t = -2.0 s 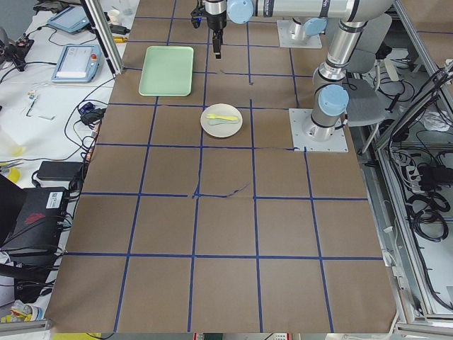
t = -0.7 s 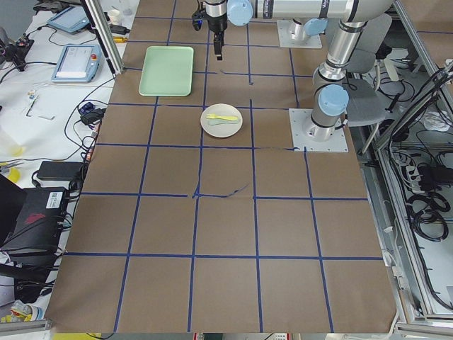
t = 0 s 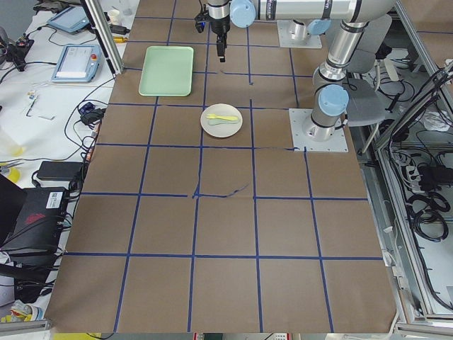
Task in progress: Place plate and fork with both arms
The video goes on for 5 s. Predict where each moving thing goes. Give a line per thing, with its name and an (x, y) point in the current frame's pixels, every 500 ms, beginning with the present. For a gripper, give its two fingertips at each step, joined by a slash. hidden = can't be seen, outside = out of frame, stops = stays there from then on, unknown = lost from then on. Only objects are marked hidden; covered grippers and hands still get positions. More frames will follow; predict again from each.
round cream plate: (222, 120) (222, 120) (222, 120) (222, 120) (222, 120) (222, 120) (222, 120) (222, 120) (222, 120) (220, 119) (213, 112)
yellow plastic fork: (222, 117) (222, 117) (222, 117) (222, 117) (222, 117) (222, 117) (222, 117) (222, 117) (222, 117) (220, 115) (213, 108)
pale green spoon: (222, 122) (222, 122) (222, 122) (222, 122) (222, 122) (222, 122) (222, 122) (222, 122) (222, 122) (221, 120) (214, 113)
robot's left gripper: (223, 62)/(224, 49) (222, 65)/(223, 52) (222, 65)/(223, 52) (221, 64)/(222, 51) (220, 65)/(220, 52) (215, 79)/(214, 64) (213, 115)/(212, 99) (220, 138)/(219, 121) (224, 144)/(223, 128) (225, 143)/(225, 132) (223, 138)/(223, 138)
robot's right gripper: (230, 7)/outside (232, 11)/(231, 0) (229, 12)/(229, 0) (228, 12)/(227, 2) (223, 6)/outside (221, 3)/outside (222, 4)/outside stops

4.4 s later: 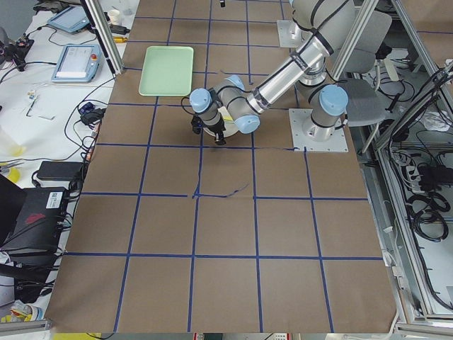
round cream plate: (222, 120) (215, 113) (208, 106) (198, 95) (177, 73) (169, 66) stops
yellow plastic fork: (222, 117) (215, 110) (209, 103) (204, 98) hidden hidden hidden hidden hidden (171, 68) (171, 68)
pale green spoon: (222, 122) (216, 115) (209, 108) (204, 103) hidden hidden hidden hidden hidden (171, 73) (171, 73)
robot's left gripper: (225, 144)/(225, 131) (224, 139)/(224, 138) (214, 131)/(214, 130) (201, 113)/(201, 112) (181, 87)/(181, 86) (170, 82)/(170, 81) (172, 83)/(172, 82) (174, 83)/(174, 79) (170, 86)/(170, 72) (183, 90)/(185, 77) (193, 94)/(194, 81)
robot's right gripper: (222, 7)/outside (222, 7)/outside (223, 7)/outside (223, 7)/outside (223, 7)/outside (224, 9)/outside (225, 10)/outside (225, 10)/(226, 0) (215, 12)/(216, 3) (192, 28)/(194, 19) (182, 49)/(183, 43)

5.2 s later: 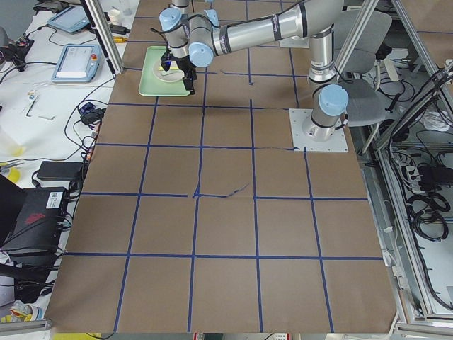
yellow plastic fork: (171, 68) (171, 68) (171, 68) (171, 68) (171, 68) (171, 67) (170, 67) (170, 60) (169, 53) (169, 45) (171, 48)
robot's right gripper: (179, 54)/(180, 48) (178, 61)/(178, 56) (179, 66)/(180, 62) (180, 69)/(181, 65) (181, 71)/(181, 67) (181, 71)/(181, 67) (181, 69)/(181, 68) (179, 64)/(179, 63) (175, 52)/(176, 50) (182, 51)/(182, 49) (183, 53)/(184, 48)

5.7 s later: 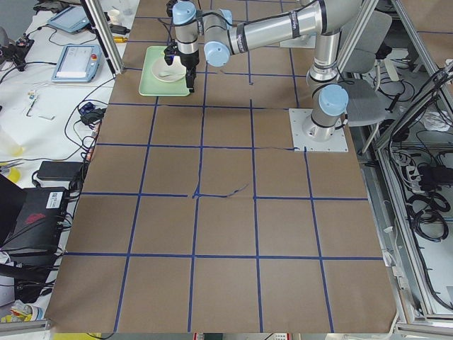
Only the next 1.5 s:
robot's left gripper: (192, 93)/(193, 80) (201, 81)/(201, 67) (207, 68)/(207, 54) (210, 64)/(210, 50)
robot's right gripper: (187, 42)/(190, 31) (202, 15)/(205, 5) (213, 0)/outside (214, 2)/outside

